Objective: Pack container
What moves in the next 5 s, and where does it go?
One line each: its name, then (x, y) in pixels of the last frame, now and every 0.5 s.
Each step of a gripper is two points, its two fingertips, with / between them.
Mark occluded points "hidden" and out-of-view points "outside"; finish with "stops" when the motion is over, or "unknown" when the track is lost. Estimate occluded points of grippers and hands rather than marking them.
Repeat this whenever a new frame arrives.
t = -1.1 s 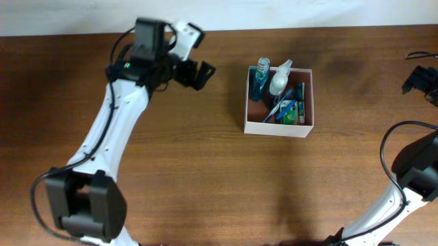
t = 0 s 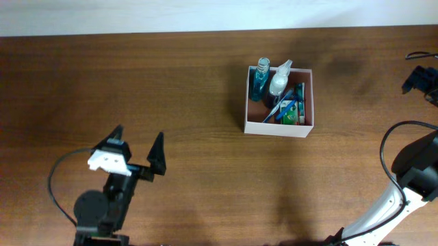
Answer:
robot's left gripper: (121, 127)/(159, 133) (109, 140)/(149, 143) (110, 147)/(149, 150) (117, 157)/(152, 156) stops
robot's right gripper: (406, 92)/(437, 110) (406, 92)/(437, 110) (406, 92)/(437, 110) (406, 92)/(437, 110) (406, 92)/(437, 110) (406, 92)/(437, 110) (406, 92)/(437, 110) (406, 92)/(437, 110) (406, 69)/outside (401, 75)/outside (396, 106)/outside

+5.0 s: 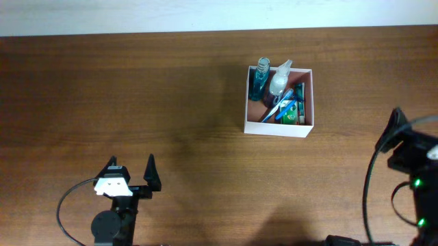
robot's right gripper: (396, 106)/outside (360, 130)/(412, 131) (335, 143)/(379, 141) (334, 144)/(379, 143) (330, 141)/(373, 139) (322, 142)/(362, 141) (317, 145)/(356, 143) (312, 150)/(349, 148) stops

